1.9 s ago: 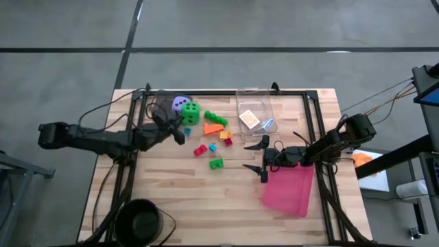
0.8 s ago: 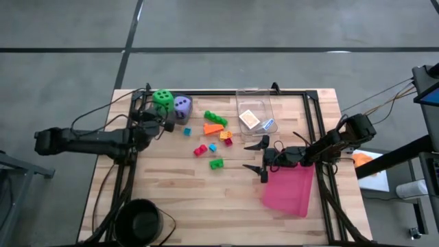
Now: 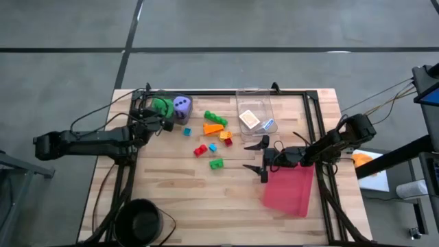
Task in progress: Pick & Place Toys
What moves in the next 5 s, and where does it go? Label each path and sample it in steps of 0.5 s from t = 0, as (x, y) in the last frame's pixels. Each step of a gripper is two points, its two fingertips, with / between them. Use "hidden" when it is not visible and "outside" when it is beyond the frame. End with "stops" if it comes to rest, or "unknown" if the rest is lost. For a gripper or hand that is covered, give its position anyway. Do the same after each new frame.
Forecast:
short green toy block: (216, 164) (216, 164) (216, 164) (216, 164) (216, 164) hidden hidden hidden hidden (244, 172) (260, 173)
robot's left gripper: (158, 107)/(162, 108) (157, 103)/(166, 107) (190, 126)/(192, 137) (190, 135)/(190, 147) (186, 138)/(186, 149) stops
robot's right gripper: (243, 164)/(244, 149) (243, 164)/(244, 149) (239, 165)/(240, 150) (226, 166)/(226, 151) (219, 168)/(218, 153) (217, 173)/(215, 159) (218, 166)/(217, 164) (217, 168)/(217, 166) (209, 182)/(208, 180) (235, 175)/(234, 173) (263, 173)/(263, 172)

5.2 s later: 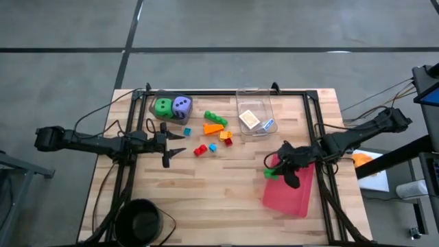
robot's left gripper: (185, 138)/(186, 149) (185, 138)/(186, 149) (185, 138)/(186, 149) (185, 137)/(186, 148) (190, 137)/(192, 147) (202, 128)/(206, 143) (210, 119)/(214, 135) (210, 122)/(214, 136) (208, 125)/(211, 134) (210, 127)/(210, 129) (207, 129)/(207, 129)
robot's right gripper: (272, 173)/(272, 172) (280, 173)/(281, 171) (279, 178)/(281, 173) (256, 170)/(256, 163) (248, 165)/(249, 158) (248, 167)/(249, 159) (248, 173)/(250, 155) stops

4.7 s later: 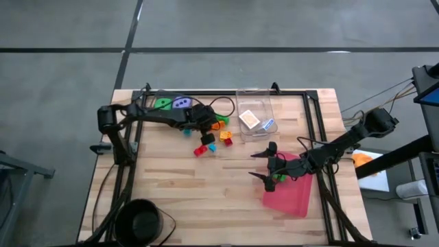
orange toy block: (215, 126) (215, 127) (219, 134) (220, 146) (221, 150) (221, 151) (221, 153) (221, 155) (221, 162) (223, 172) (237, 177)
robot's left gripper: (210, 127)/(210, 128) (208, 127)/(208, 127) (212, 133)/(212, 133) (214, 144)/(214, 144) (216, 149)/(216, 149) (217, 150)/(217, 150) (217, 151)/(217, 151) (217, 150)/(217, 152) (218, 145)/(217, 154) (195, 142)/(194, 152) (192, 142)/(191, 153)
robot's right gripper: (249, 172)/(250, 157) (248, 173)/(249, 158) (238, 170)/(241, 156) (231, 163)/(234, 149) (229, 160)/(231, 146) (225, 160)/(227, 146) (223, 158)/(224, 152) (225, 159)/(225, 154) (224, 164)/(225, 159) (221, 175)/(220, 169) (236, 181)/(235, 175)

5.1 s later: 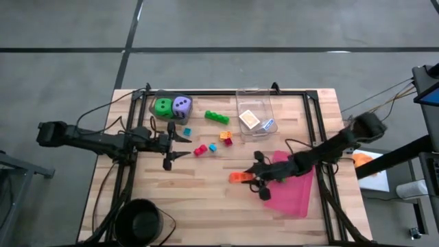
short green toy block: (279, 176) hidden (279, 176) (281, 164) (280, 163) (280, 163) (280, 163) hidden hidden hidden hidden
orange toy block: (241, 177) (272, 173) (287, 174) (286, 177) hidden (294, 182) stops
robot's left gripper: (192, 142)/(191, 153) (193, 143)/(192, 153) (193, 143)/(192, 153) (193, 143)/(192, 153) (193, 143)/(192, 153) (192, 141)/(192, 151) (192, 141)/(193, 150) (191, 140)/(192, 149) (197, 141)/(200, 150) (201, 144)/(204, 152) (199, 148)/(202, 156)
robot's right gripper: (242, 181)/(241, 176) (273, 179)/(273, 174) (293, 179)/(295, 175) (291, 185)/(294, 176) (283, 187)/(289, 173) (253, 187)/(257, 170) (234, 198)/(234, 180) (238, 178)/(237, 162) (245, 174)/(244, 159) stops

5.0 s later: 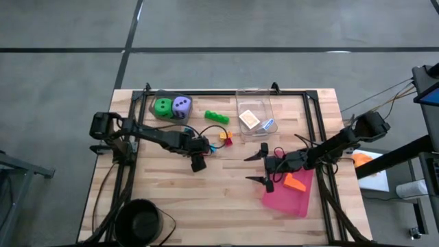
red toy block: hidden (204, 151) (214, 155) (219, 160) (219, 162) (219, 162) (218, 163) (218, 169) (235, 170) (256, 169) (278, 168)
robot's left gripper: (199, 148)/(202, 156) (199, 149)/(201, 154) (212, 150)/(212, 156) (219, 157)/(219, 163) (219, 160)/(219, 166) (219, 160)/(219, 166) (218, 161)/(217, 167) (217, 154)/(216, 169) (199, 144)/(198, 160) (196, 146)/(195, 162) (197, 147)/(195, 162)
robot's right gripper: (245, 177)/(244, 161) (245, 176)/(244, 161) (244, 173)/(243, 158) (230, 172)/(232, 157) (222, 169)/(224, 155) (218, 169)/(219, 158) (219, 167)/(219, 162) (220, 171)/(220, 166) (220, 179)/(219, 174) (241, 177)/(241, 172) (278, 171)/(279, 167)

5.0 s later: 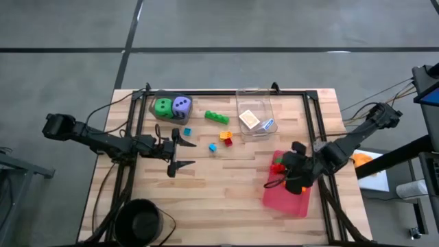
red toy block: (278, 168) (285, 176) hidden hidden (291, 170) (291, 170) (291, 170) (291, 170) hidden hidden hidden
robot's left gripper: (197, 147)/(195, 162) (197, 147)/(195, 162) (197, 147)/(195, 162) (197, 147)/(195, 162) (197, 147)/(195, 162) (197, 146)/(197, 160) (212, 139)/(215, 153) (222, 132)/(225, 145) (222, 130)/(223, 143) (222, 130)/(223, 144) (225, 130)/(226, 143)
robot's right gripper: (278, 171)/(279, 167) (293, 174)/(294, 169) (292, 179)/(296, 167) (264, 177)/(267, 166) (244, 186)/(243, 177) (262, 168)/(262, 164) (266, 161)/(266, 155) (261, 167)/(262, 156) (257, 166)/(258, 155) stops

